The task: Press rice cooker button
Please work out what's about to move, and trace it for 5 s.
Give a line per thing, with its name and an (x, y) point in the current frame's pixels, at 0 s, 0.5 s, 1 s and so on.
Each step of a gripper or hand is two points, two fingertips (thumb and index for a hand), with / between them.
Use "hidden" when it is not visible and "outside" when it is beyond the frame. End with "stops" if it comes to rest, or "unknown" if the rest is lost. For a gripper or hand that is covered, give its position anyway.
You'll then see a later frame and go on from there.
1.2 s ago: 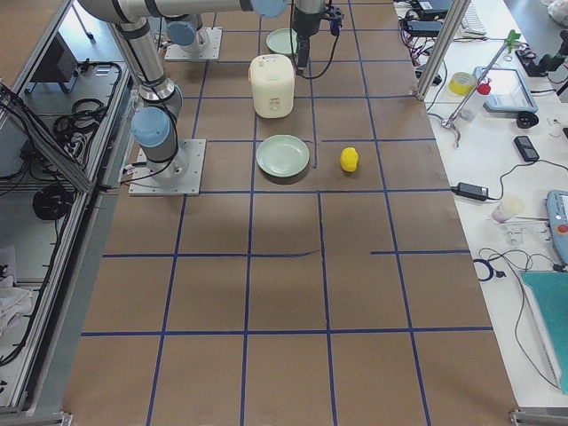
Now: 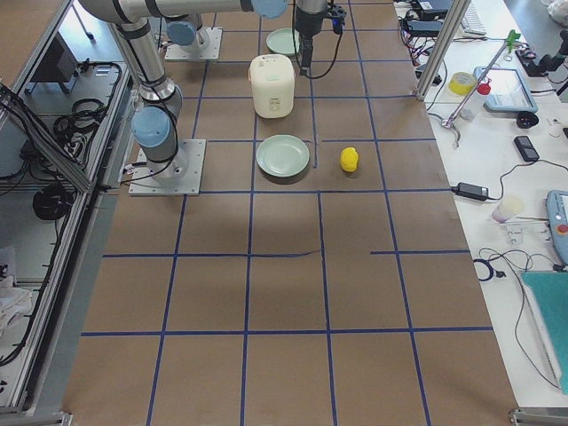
robot gripper: (302, 75)/(304, 75) (301, 73)/(304, 73) (300, 70)/(303, 70) (299, 68)/(302, 68) (290, 69)/(293, 69) (280, 69)/(283, 69) (273, 73)/(276, 73) (271, 77)/(273, 77) stops

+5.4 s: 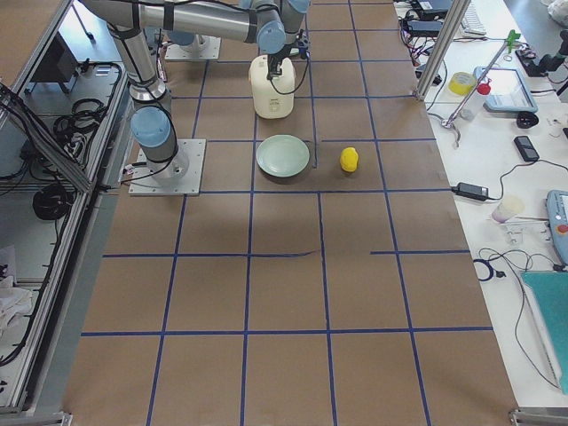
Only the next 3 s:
cream rice cooker: (272, 86) (272, 85) (272, 80) (272, 68) stops
robot gripper: (268, 80)/(271, 80) (274, 67)/(277, 67) (281, 53)/(284, 53) (291, 41)/(293, 41) (305, 58)/(307, 58) (311, 68)/(314, 68) (312, 73)/(315, 73)
human hand: outside outside outside outside (91, 84)/(97, 88) (77, 111)/(83, 115) (53, 159)/(60, 162)

